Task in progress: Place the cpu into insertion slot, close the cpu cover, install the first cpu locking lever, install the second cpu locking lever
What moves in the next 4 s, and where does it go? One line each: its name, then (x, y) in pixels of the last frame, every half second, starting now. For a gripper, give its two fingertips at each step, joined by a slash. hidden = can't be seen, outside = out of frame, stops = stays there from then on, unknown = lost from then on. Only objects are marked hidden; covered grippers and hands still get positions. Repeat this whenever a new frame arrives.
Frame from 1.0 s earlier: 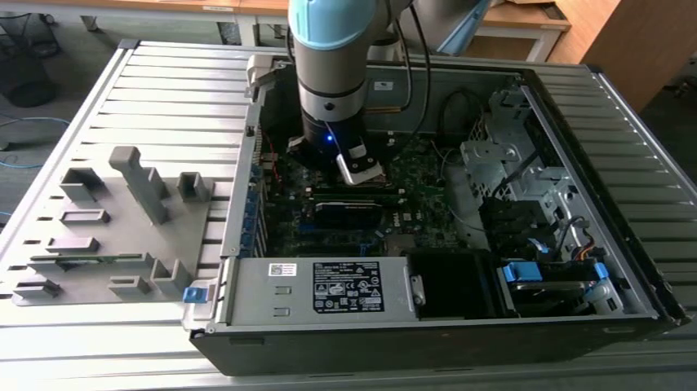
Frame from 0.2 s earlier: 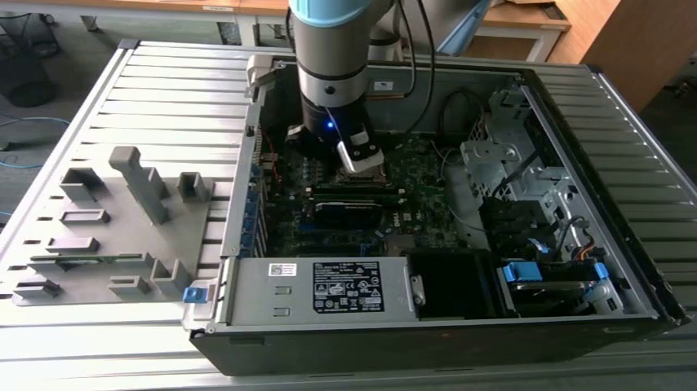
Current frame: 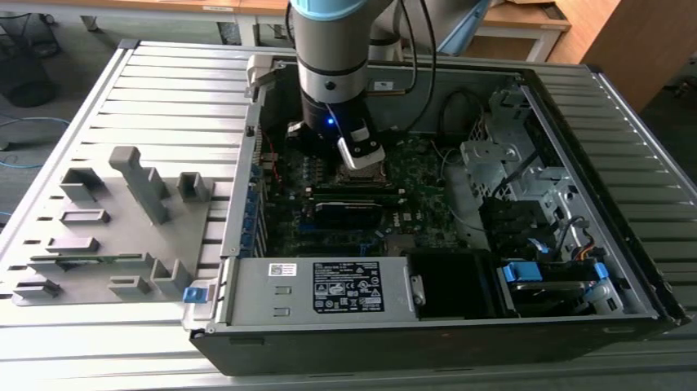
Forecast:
gripper: (336, 173)/(335, 172) (337, 172)/(336, 172) (343, 171)/(343, 171) (352, 169)/(351, 169) (360, 168)/(360, 168) (363, 163)/(362, 163) stops

